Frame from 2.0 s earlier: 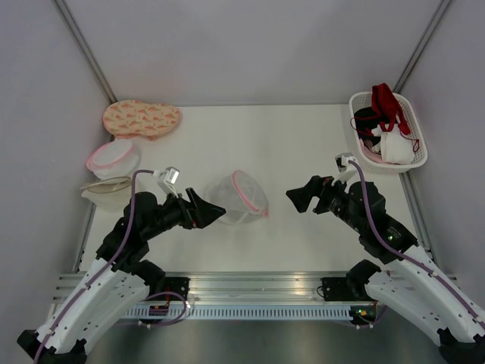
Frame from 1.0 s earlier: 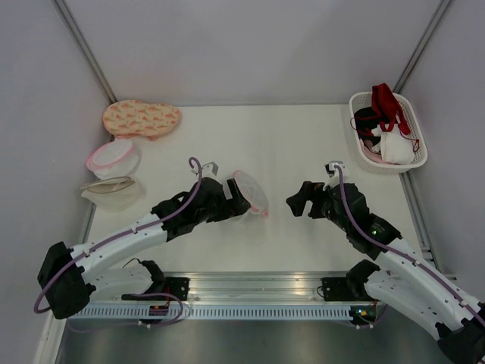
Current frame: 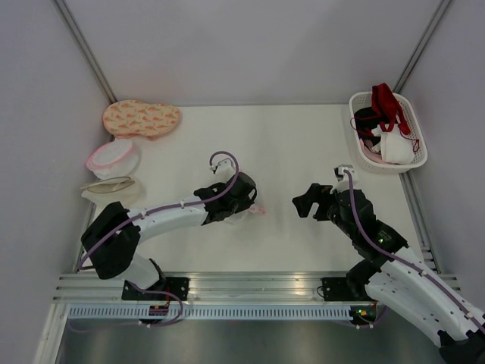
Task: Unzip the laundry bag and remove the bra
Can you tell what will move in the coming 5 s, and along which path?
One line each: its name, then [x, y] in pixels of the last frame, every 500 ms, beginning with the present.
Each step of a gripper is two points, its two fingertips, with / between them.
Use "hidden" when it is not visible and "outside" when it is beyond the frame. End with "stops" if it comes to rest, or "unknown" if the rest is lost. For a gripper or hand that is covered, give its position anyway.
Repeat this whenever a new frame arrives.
white mesh laundry bag with pink trim: [234, 197] [239, 203] [244, 209] [253, 203] [254, 202] [255, 200] [255, 200] [255, 201] [254, 203] [254, 206] [253, 207]
robot's left gripper: [248, 199]/[248, 199] [239, 203]/[239, 203] [247, 211]/[247, 211] [254, 200]/[254, 200] [254, 199]/[254, 199] [255, 197]/[255, 197] [255, 196]/[255, 196] [254, 196]/[254, 196] [254, 200]/[254, 200] [252, 204]/[252, 204] [252, 205]/[252, 205]
robot's right gripper: [294, 199]/[315, 199] [287, 208]/[307, 205] [273, 218]/[287, 211] [274, 221]/[285, 215] [269, 216]/[277, 211] [266, 216]/[272, 212] [266, 214]/[270, 212] [270, 213]/[270, 213] [280, 212]/[280, 212] [298, 216]/[298, 216] [275, 219]/[282, 216]

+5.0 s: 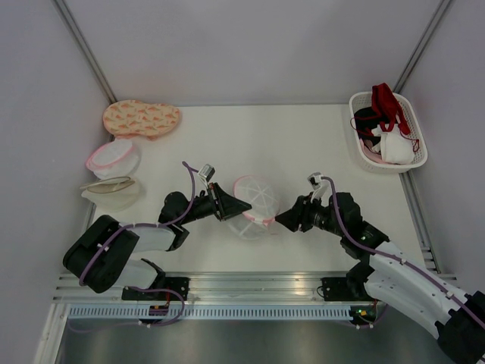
white mesh laundry bag with pink trim: [253, 207] [253, 207] [253, 207] [254, 207] [256, 210] [264, 215] [272, 215] [272, 215] [268, 220] stops
robot's left gripper: [252, 205]/[252, 205] [252, 205]/[252, 205] [252, 205]/[252, 205] [252, 204]/[252, 204] [252, 204]/[252, 204] [259, 202]/[258, 194] [246, 183]/[253, 183] [248, 239]/[261, 235] [248, 238]/[263, 231] [249, 231]/[263, 223] [257, 222]/[257, 222]
robot's right gripper: [275, 218]/[283, 215] [273, 223]/[279, 219] [272, 223]/[278, 220] [269, 219]/[271, 218] [274, 220]/[274, 220] [289, 216]/[289, 216] [304, 199]/[304, 199] [284, 216]/[284, 216] [265, 241]/[265, 241] [262, 244]/[262, 244] [262, 246]/[262, 246]

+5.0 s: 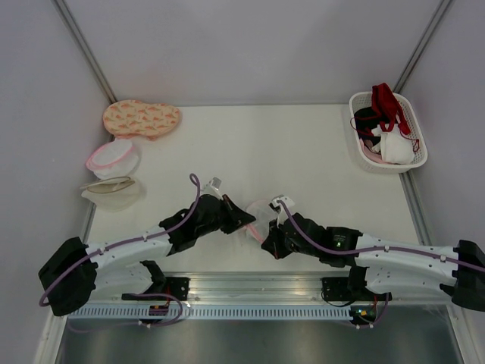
white mesh laundry bag with pink trim: [266, 223] [248, 210] [254, 204] [260, 197] [255, 199] [253, 202] [252, 203] [254, 203] [263, 194] [271, 191] [269, 211]
robot's left gripper: [253, 218]/[253, 218] [232, 206]/[232, 206] [240, 206]/[240, 206] [247, 185]/[259, 186] [210, 208]/[230, 202] [228, 228]/[244, 217] [246, 219]/[247, 218] [244, 214]/[245, 214] [251, 206]/[252, 206] [239, 194]/[259, 193] [223, 216]/[242, 207]
robot's right gripper: [262, 246]/[262, 246] [269, 235]/[269, 235] [289, 213]/[289, 213] [292, 209]/[292, 209] [276, 216]/[276, 216] [249, 231]/[249, 231] [246, 231]/[246, 231] [264, 227]/[264, 227] [284, 206]/[284, 206] [293, 197]/[293, 197] [264, 226]/[264, 226]

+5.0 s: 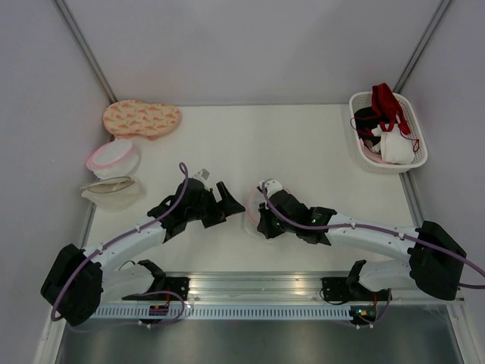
white mesh laundry bag with pink trim: [269, 213] [267, 229] [269, 232] [269, 234] [269, 233] [268, 233] [264, 229] [257, 221] stops
robot's left gripper: [226, 218]/[244, 209] [241, 223]/[254, 211] [254, 213]/[254, 213] [254, 213]/[254, 213] [251, 214]/[258, 208] [250, 219]/[258, 215] [256, 216]/[256, 216] [241, 208]/[241, 208] [229, 216]/[243, 204] [206, 213]/[220, 201] [198, 221]/[212, 209]
robot's right gripper: [258, 228]/[258, 228] [248, 231]/[248, 231] [247, 235]/[247, 235] [251, 235]/[251, 235] [253, 235]/[253, 235] [254, 232]/[254, 232] [255, 232]/[255, 232] [270, 238]/[270, 238] [281, 224]/[281, 224] [282, 213]/[300, 206] [247, 209]/[265, 198]

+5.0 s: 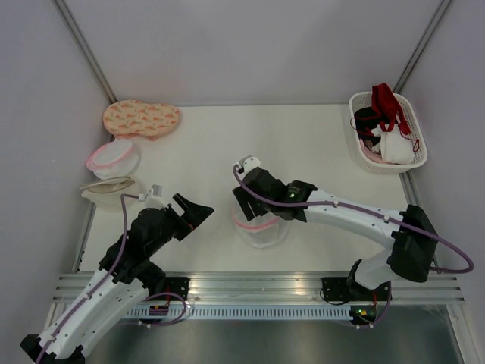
white mesh laundry bag with pink trim: [260, 218] [261, 219] [268, 222] [269, 217] [272, 211] [278, 207] stops
taupe bra: hidden hidden hidden hidden [266, 217] [268, 209] stops
robot's left gripper: [198, 221]/[211, 209] [188, 223]/[201, 211] [185, 224]/[198, 212] [183, 225]/[196, 212] [194, 221]/[208, 209] [222, 217]/[237, 208] [234, 213]/[249, 208] [245, 208]/[249, 207] [250, 210]/[252, 209] [248, 210]/[252, 209] [245, 210]/[249, 209]
robot's right gripper: [246, 209]/[263, 198] [236, 214]/[246, 207] [247, 216]/[250, 213] [249, 215]/[249, 215] [258, 188]/[258, 188] [280, 190]/[280, 190] [284, 185]/[284, 185] [286, 184]/[286, 184] stops

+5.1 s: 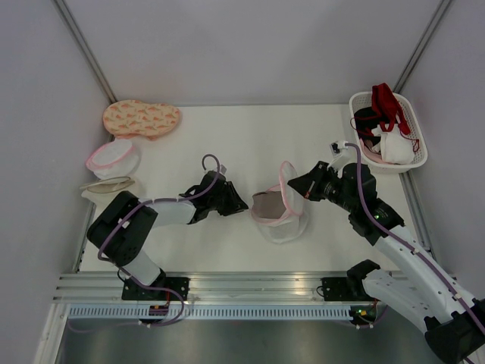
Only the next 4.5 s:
white mesh laundry bag with pink trim: [281, 206] [281, 206] [281, 206] [281, 206] [281, 206] [284, 206] [287, 206] [284, 208] [274, 207] [268, 206]
taupe bra: [271, 208] [272, 207] [272, 207] [272, 207] [272, 207] [274, 208] [277, 209] [278, 204] [259, 203] [247, 205]
robot's left gripper: [244, 209]/[247, 207] [246, 211]/[250, 209] [247, 206]/[250, 205] [246, 207]/[249, 206] [249, 208]/[251, 207] [250, 206]/[253, 205] [259, 211]/[259, 211] [249, 201]/[249, 201] [237, 190]/[237, 190] [225, 216]/[225, 216]
robot's right gripper: [289, 182]/[289, 182] [289, 182]/[289, 182] [290, 183]/[290, 183] [290, 183]/[290, 183] [291, 182]/[291, 182] [291, 182]/[291, 182] [291, 182]/[291, 182] [313, 184]/[313, 184] [308, 184]/[326, 188] [262, 196]/[276, 194]

